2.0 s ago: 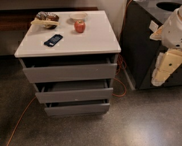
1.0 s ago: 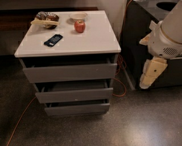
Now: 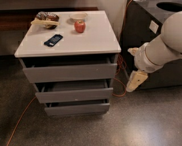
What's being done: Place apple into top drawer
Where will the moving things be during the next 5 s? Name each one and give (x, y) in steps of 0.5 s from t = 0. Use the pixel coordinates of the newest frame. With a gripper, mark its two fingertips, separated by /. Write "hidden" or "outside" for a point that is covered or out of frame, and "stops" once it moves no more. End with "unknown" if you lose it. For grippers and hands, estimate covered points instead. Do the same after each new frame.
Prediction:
robot gripper: (129, 90)/(129, 50) (128, 90)/(128, 50) (117, 88)/(118, 49) (105, 85)/(106, 48) (94, 88)/(95, 52) (88, 91)/(88, 58) (85, 90)/(85, 59) (83, 87)/(84, 59) (82, 83)/(83, 62) (80, 78)/(81, 68) (80, 78)/(81, 71)

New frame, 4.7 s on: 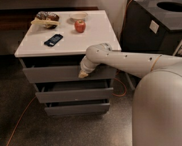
gray drawer: (71, 59) (71, 62) (71, 65) (71, 67) (71, 69) (70, 72) (70, 74) (70, 77) (70, 80) (70, 84) (70, 84)
robot gripper: (80, 77)/(81, 69) (80, 78)/(81, 71) (80, 80)/(81, 73) (80, 83)/(81, 75) (80, 86)/(81, 77) (80, 88)/(81, 80) (80, 91)/(82, 82) (80, 94)/(82, 85) (81, 97)/(82, 90) (81, 104)/(84, 90) (84, 111)/(92, 73)

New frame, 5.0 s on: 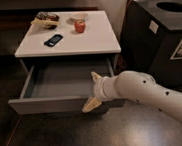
robot gripper: (84, 111)/(92, 73) (87, 98)/(95, 62) (87, 79)/(96, 47) (83, 60)/(96, 33) (79, 56)/(94, 31) (77, 53)/(93, 30) (74, 45)/(90, 27) (71, 39)/(87, 24) (71, 36)/(85, 23) (71, 34)/(83, 22) (70, 31)/(79, 21)

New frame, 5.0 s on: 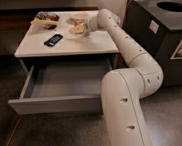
red apple: (80, 27) (80, 27) (81, 24) (83, 21) (84, 14) (77, 24) (71, 36) (66, 47) (63, 51) (66, 63) (68, 70)
robot gripper: (70, 31)/(79, 21) (71, 29)/(77, 22) (74, 25)/(78, 20) (76, 21)/(79, 17) (77, 14)/(80, 10) (70, 26)/(73, 18) (64, 40)/(67, 31) (60, 51)/(63, 41) (58, 57)/(61, 46) (62, 69)/(65, 57) (64, 76)/(67, 64)

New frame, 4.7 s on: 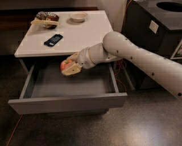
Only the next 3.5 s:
red apple: (67, 66) (69, 72) (70, 77) (70, 82) (69, 85) (69, 83) (69, 82) (69, 81)
robot gripper: (63, 73)/(66, 60) (64, 78)/(67, 66) (66, 83)/(68, 71) (67, 88)/(68, 76) (65, 91)/(67, 78) (65, 89)/(67, 77) (66, 88)/(67, 75) (66, 87)/(67, 74)

